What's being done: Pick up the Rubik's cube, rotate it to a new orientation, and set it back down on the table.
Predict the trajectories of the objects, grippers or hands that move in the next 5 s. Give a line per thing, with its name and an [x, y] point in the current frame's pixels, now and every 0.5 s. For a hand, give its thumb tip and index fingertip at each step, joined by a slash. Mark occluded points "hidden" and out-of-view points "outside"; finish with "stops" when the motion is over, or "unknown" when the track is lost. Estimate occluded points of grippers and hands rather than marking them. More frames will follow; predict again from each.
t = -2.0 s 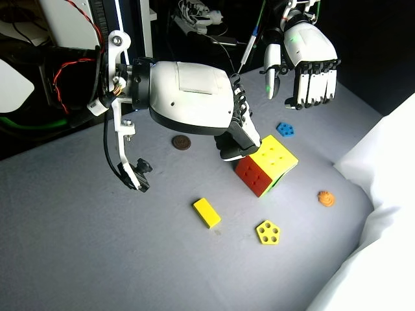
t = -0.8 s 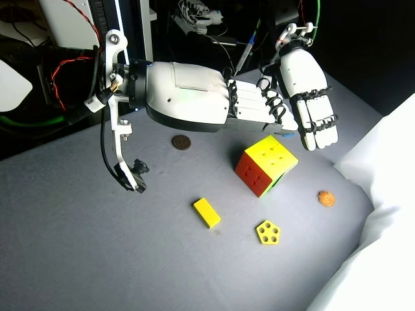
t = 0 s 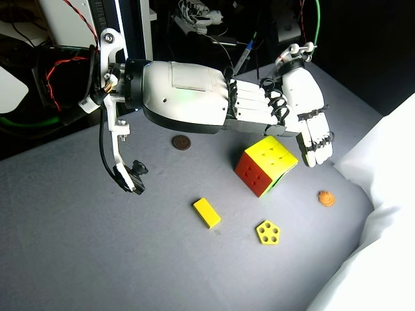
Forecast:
Rubik's cube: [267, 166] [267, 166] [267, 167] [267, 167] [266, 167] [265, 166] [263, 165] [261, 163] [261, 158] [262, 150] [263, 144]
left robot hand: [237, 107]/[296, 124] [237, 104]/[298, 120] [237, 103]/[295, 121] [237, 103]/[287, 126] [237, 103]/[292, 123] [237, 102]/[295, 121] [236, 102]/[294, 120] [236, 101]/[293, 120] [234, 99]/[287, 114] [232, 95]/[277, 103] [230, 94]/[268, 97]
right robot hand: [266, 127]/[311, 166] [259, 140]/[306, 173] [251, 144]/[296, 179] [253, 146]/[296, 183] [252, 149]/[295, 186] [251, 149]/[292, 186] [249, 147]/[289, 184] [248, 146]/[285, 183] [249, 138]/[286, 178] [251, 126]/[290, 171] [253, 117]/[293, 165]

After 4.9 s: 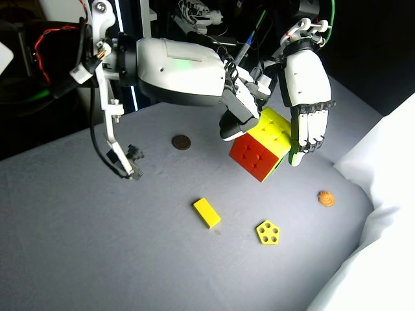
Rubik's cube: [263, 144] [264, 144] [265, 143] [266, 143] [266, 143] [266, 143] [267, 143] [269, 143] stops
left robot hand: [230, 92]/[268, 95] [230, 102]/[267, 106] [230, 113]/[265, 117] [228, 120]/[263, 124] [226, 121]/[259, 126] [223, 123]/[256, 128] [220, 124]/[251, 129] [219, 125]/[246, 131] [219, 128]/[246, 134] [221, 129]/[247, 136] [216, 133]/[239, 145]
right robot hand: [254, 117]/[293, 165] [253, 117]/[294, 165] [252, 117]/[295, 165] [251, 117]/[295, 165] [251, 118]/[295, 165] [250, 118]/[294, 165] [250, 120]/[296, 165] [252, 123]/[299, 164] [254, 125]/[302, 164] stops

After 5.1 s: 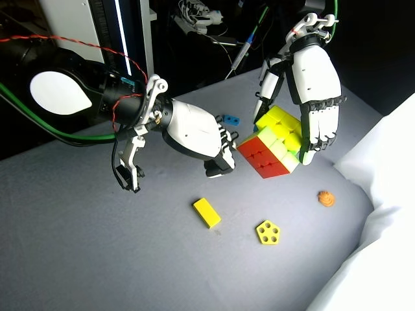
Rubik's cube: [272, 142] [271, 142] [270, 142] [276, 142] [279, 143] [279, 143] [271, 142] [270, 145] [261, 148] [255, 151] [252, 152]
left robot hand: [214, 134]/[236, 148] [210, 132]/[234, 144] [214, 127]/[241, 137] [222, 133]/[247, 143] [226, 136]/[250, 145] [225, 139]/[250, 149] [195, 137]/[222, 152] [200, 132]/[231, 150] [203, 132]/[234, 150] stops
right robot hand: [256, 124]/[305, 164] [255, 124]/[303, 164] [254, 124]/[302, 164] [259, 125]/[310, 164] [261, 125]/[313, 164] [261, 125]/[313, 164] [255, 124]/[304, 164] [253, 127]/[302, 166] [245, 130]/[290, 168] [239, 133]/[281, 170] [237, 135]/[277, 170]

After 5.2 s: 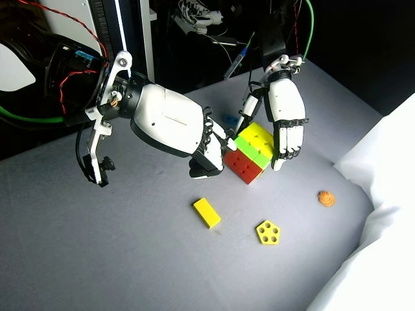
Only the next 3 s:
left robot hand: [204, 131]/[235, 149] [205, 130]/[240, 151] [206, 130]/[244, 153] [206, 130]/[244, 154] [206, 130]/[244, 154] [205, 130]/[242, 155] [198, 132]/[212, 154]
right robot hand: [236, 135]/[276, 170] [235, 135]/[274, 169] [234, 134]/[278, 169] [230, 131]/[284, 169] [238, 122]/[299, 159] [241, 103]/[306, 143] [263, 90]/[294, 112]

